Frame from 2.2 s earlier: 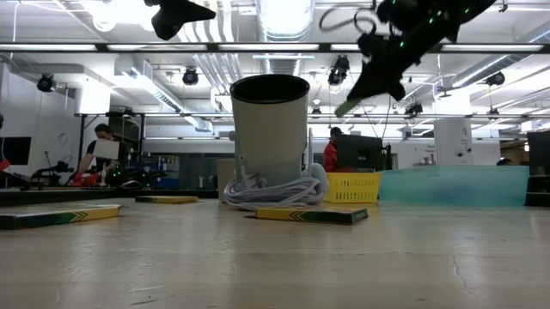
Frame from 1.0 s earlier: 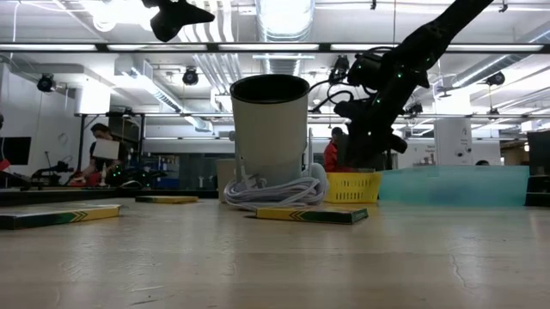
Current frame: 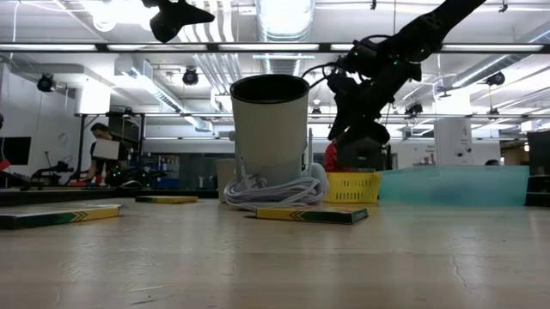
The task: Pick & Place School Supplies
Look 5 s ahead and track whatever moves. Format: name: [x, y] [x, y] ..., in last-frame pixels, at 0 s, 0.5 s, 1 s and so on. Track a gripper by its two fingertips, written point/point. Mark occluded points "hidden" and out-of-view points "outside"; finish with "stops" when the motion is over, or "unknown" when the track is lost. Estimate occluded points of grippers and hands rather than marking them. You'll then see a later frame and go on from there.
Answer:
robot's left gripper: [211, 18]/outside [211, 18]/outside [211, 18]/outside [210, 19]/outside [201, 27]/outside [165, 48]/[166, 22] [131, 74]/[145, 55] [107, 61]/[123, 34] [101, 83]/[115, 61] [109, 90]/[112, 63] [86, 146]/[93, 119]
robot's right gripper: [329, 140]/[336, 147] [325, 133]/[331, 140] [318, 121]/[324, 128] [288, 9]/[285, 22] outside outside outside outside outside outside outside

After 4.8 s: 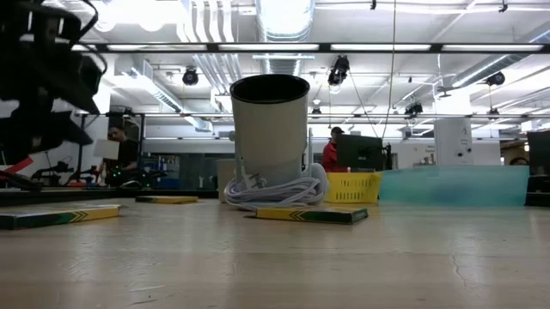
robot's left gripper: [88, 137]/[96, 109] [90, 151]/[95, 126] [103, 143]/[105, 116] [95, 132]/[91, 104] [98, 112]/[98, 83] [109, 123]/[114, 96] [115, 128]/[124, 102] [82, 152]/[96, 127] [65, 187]/[83, 163] [97, 175]/[109, 155] [76, 201]/[83, 181]

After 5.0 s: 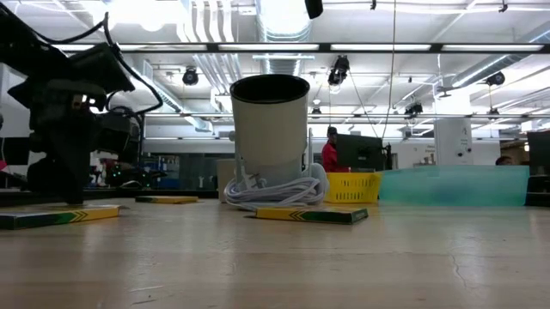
robot's left gripper: [76, 201]/[83, 181] [76, 205]/[84, 185] [76, 212]/[84, 192] [83, 217]/[88, 205] [83, 214]/[83, 214] [88, 210]/[88, 210] [103, 183]/[103, 183] [100, 194]/[103, 184] [105, 209]/[111, 190] [100, 214]/[107, 195] [100, 214]/[106, 195]

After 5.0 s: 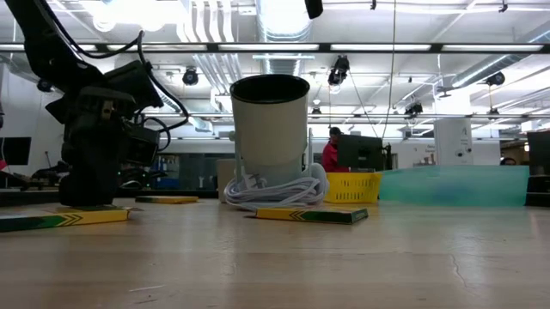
robot's left gripper: [100, 214]/[106, 195] [129, 199]/[136, 181] [164, 120]/[162, 99] [141, 120]/[146, 103] [59, 175]/[76, 156] outside/[1, 185] outside [25, 197]/[19, 200] [20, 132]/[24, 124] [107, 92]/[122, 82] [80, 154]/[99, 149]

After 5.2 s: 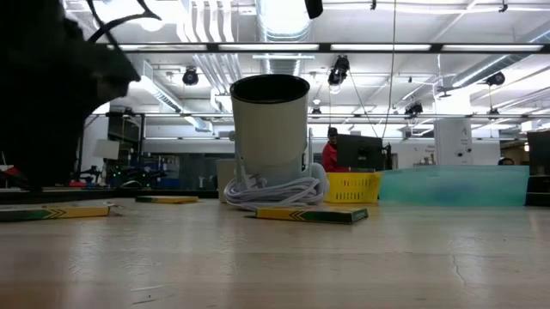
yellow and green crayon box: [46, 212] [61, 210] [77, 209] [93, 207] stops
robot's left gripper: [40, 179]/[63, 177] outside/[12, 206] outside/[3, 215] [39, 201]/[45, 209] [5, 165]/[25, 161] [40, 169]/[74, 159] [54, 184]/[85, 174] [45, 190]/[75, 181] [53, 167]/[81, 148] [52, 192]/[81, 166] [34, 209]/[69, 184]

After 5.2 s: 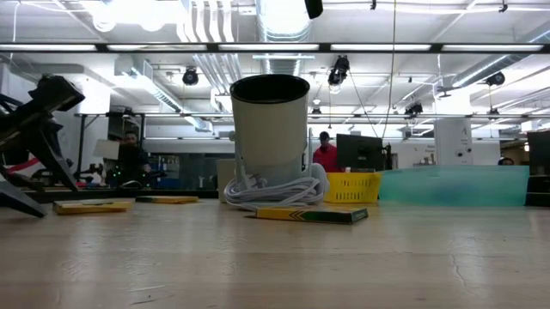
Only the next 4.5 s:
yellow and green crayon box: [93, 207] [93, 207] [93, 207] [94, 206] [94, 206] [96, 206] [96, 202] [91, 184] [99, 155] [115, 128]
robot's left gripper: [41, 210]/[74, 186] [58, 210]/[89, 188] [64, 212]/[93, 194] [62, 216]/[80, 205] [62, 215]/[75, 209] [68, 212]/[70, 211] [73, 205]/[73, 205] [80, 174]/[81, 174] [98, 131]/[98, 131] [127, 94]/[127, 94]

